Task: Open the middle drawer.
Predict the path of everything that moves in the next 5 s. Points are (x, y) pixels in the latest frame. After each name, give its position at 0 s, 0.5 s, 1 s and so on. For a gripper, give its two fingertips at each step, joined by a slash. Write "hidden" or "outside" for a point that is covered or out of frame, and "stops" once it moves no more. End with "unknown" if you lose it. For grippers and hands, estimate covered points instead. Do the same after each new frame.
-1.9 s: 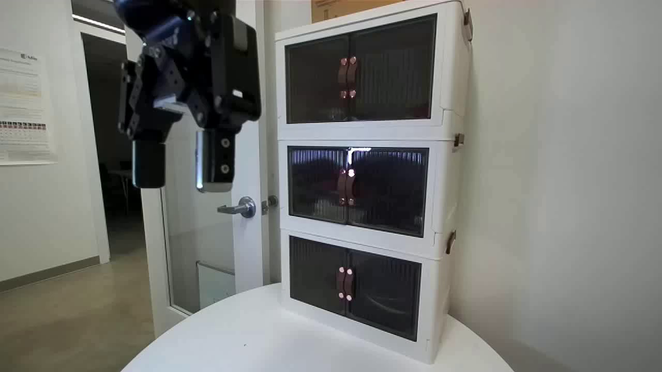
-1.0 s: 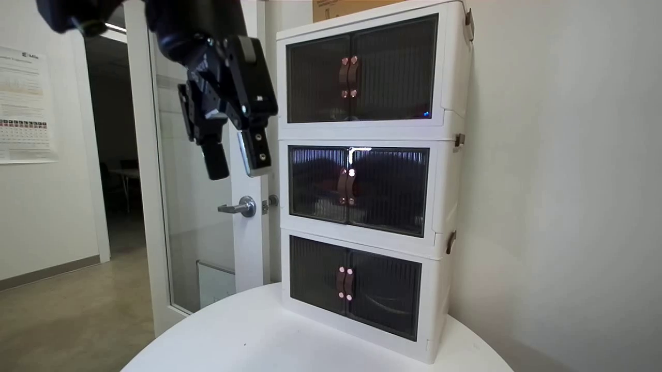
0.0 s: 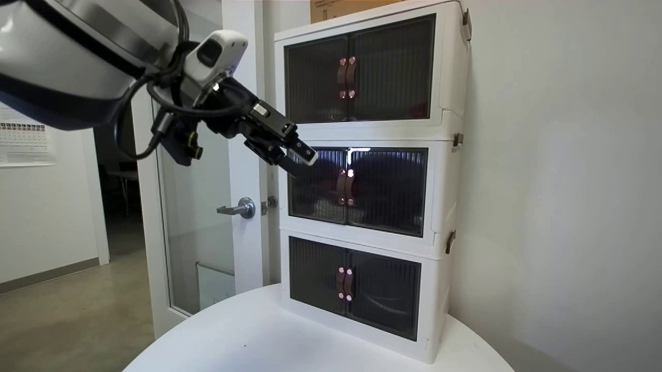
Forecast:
gripper: (317, 160)/(302, 172) (314, 172)/(302, 179) (332, 179)/(318, 184) (333, 182)/(320, 187) (332, 172)/(319, 178) (332, 171)/(319, 177) (337, 181)/(324, 185) (344, 181)/(330, 184) (349, 183)/(335, 185) (352, 184)/(338, 185) (354, 184)/(341, 186)

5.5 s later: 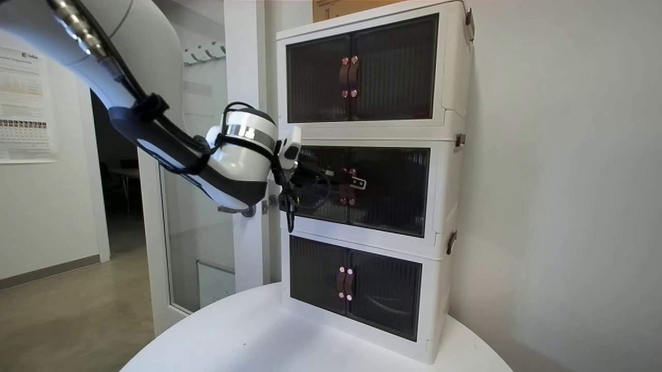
dark ribbed cabinet door with brown handle: (318, 184) (314, 186) (308, 187) (304, 188) (299, 189) (295, 189) (290, 190) stops
gripper: (364, 186)/(350, 188) (359, 189)/(346, 191) (347, 191)/(333, 194) (331, 187)/(316, 190) (322, 188)/(305, 191) (314, 185)/(295, 186) (304, 185)/(285, 184) (296, 175)/(275, 175) (293, 156)/(270, 159) (302, 148)/(276, 150) (300, 154)/(272, 154)

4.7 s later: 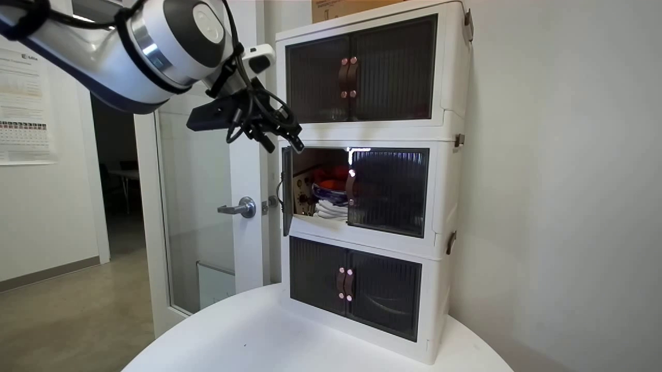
dark ribbed cabinet door with brown handle: (288, 190) (288, 190) (286, 190) (279, 189) (275, 189) (269, 188) stops
gripper: (301, 152)/(274, 152) (302, 154)/(273, 154) (296, 166)/(268, 165) (283, 164)/(255, 163) (275, 162)/(247, 161) (262, 160)/(234, 158) (255, 152)/(227, 150) (244, 127)/(215, 124) (232, 102)/(203, 100) (226, 121)/(198, 120) (214, 135)/(186, 134)

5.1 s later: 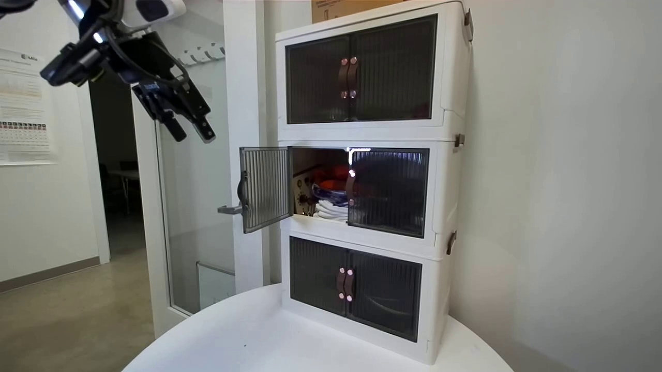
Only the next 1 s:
gripper: (213, 140)/(186, 139) (207, 166)/(183, 165) (210, 189)/(187, 186)

